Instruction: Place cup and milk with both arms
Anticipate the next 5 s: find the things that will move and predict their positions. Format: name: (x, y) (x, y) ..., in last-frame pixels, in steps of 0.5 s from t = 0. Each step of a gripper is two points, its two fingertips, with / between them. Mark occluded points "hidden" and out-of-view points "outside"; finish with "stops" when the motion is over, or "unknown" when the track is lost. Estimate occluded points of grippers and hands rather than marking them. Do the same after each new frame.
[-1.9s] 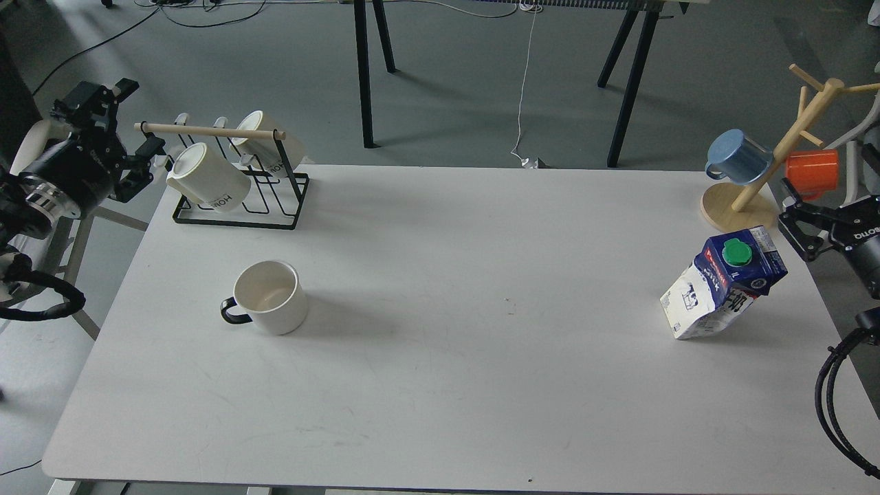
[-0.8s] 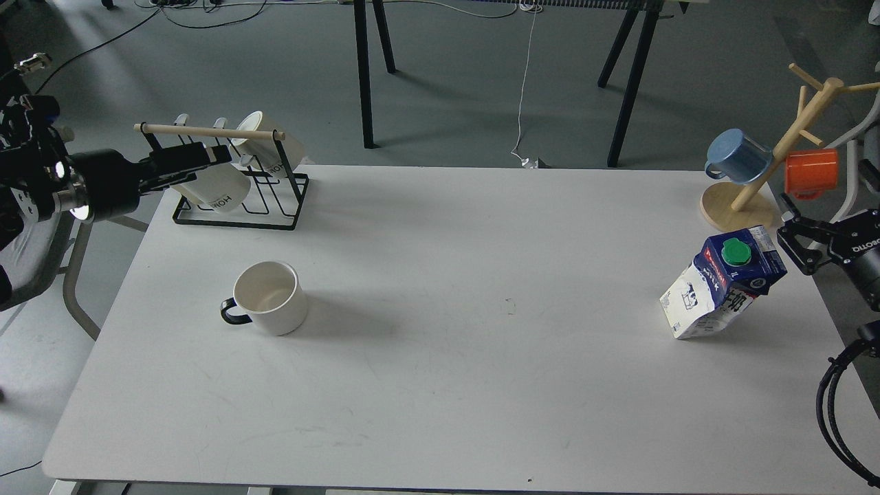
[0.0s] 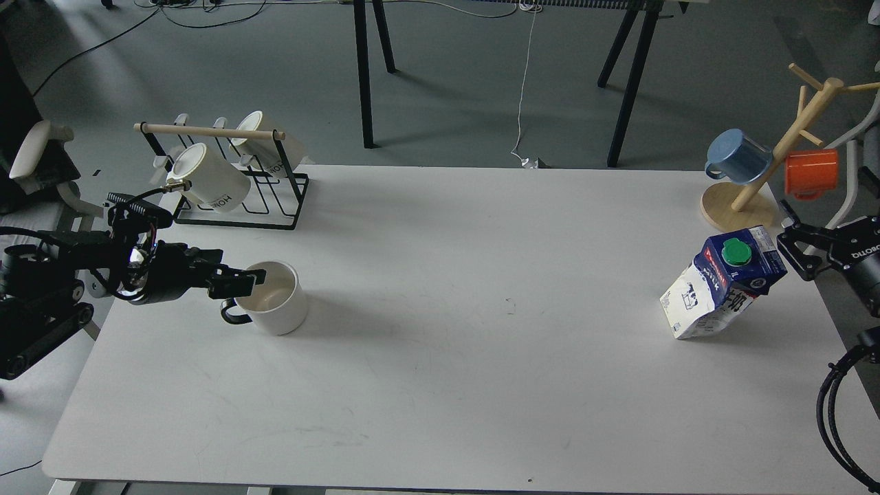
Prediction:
white cup with black handle: (270, 297) (270, 297) (270, 297) (286, 289) (350, 292) (414, 296) (432, 298) (430, 301) (429, 304) stops
robot's left gripper: (260, 275)/(219, 257) (266, 282)/(229, 267) (266, 272)/(264, 271) (268, 267)/(267, 266) (380, 242)/(379, 241) (424, 276)/(420, 274) (422, 282)/(415, 279) (425, 274)/(400, 268) (377, 132)/(365, 162) (182, 73)/(213, 122) (194, 92)/(223, 140)
robot's right gripper: (856, 173)/(783, 203) (855, 175)/(783, 205) (855, 183)/(783, 213) (853, 186)/(781, 216) outside/(809, 203) outside/(826, 206) outside/(825, 212) outside/(827, 215) outside/(860, 219) outside/(875, 348) (783, 358)/(725, 379)

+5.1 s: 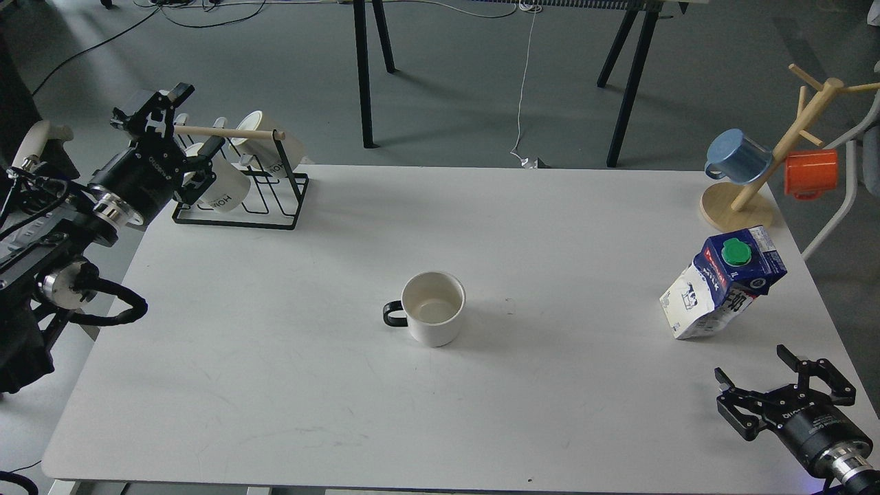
blue and white milk carton: (720, 285) (720, 285) (718, 284) (709, 281) (664, 258) (569, 261) (527, 283) (521, 298) (527, 310) stops
robot's left gripper: (196, 94)/(224, 142) (197, 110)/(224, 158) (193, 130)/(220, 177) (189, 136)/(215, 183) (189, 149)/(213, 196) (188, 150)/(211, 197) (188, 153)/(210, 199) stops
robot's right gripper: (775, 352)/(718, 372) (740, 306)/(685, 327) (757, 282)/(700, 301) (713, 286)/(690, 294) (671, 262)/(650, 270) (569, 260)/(548, 273) (531, 286)/(512, 301) (530, 296)/(506, 315) (538, 297)/(499, 328) (567, 320)/(522, 357) (731, 318)/(678, 355)

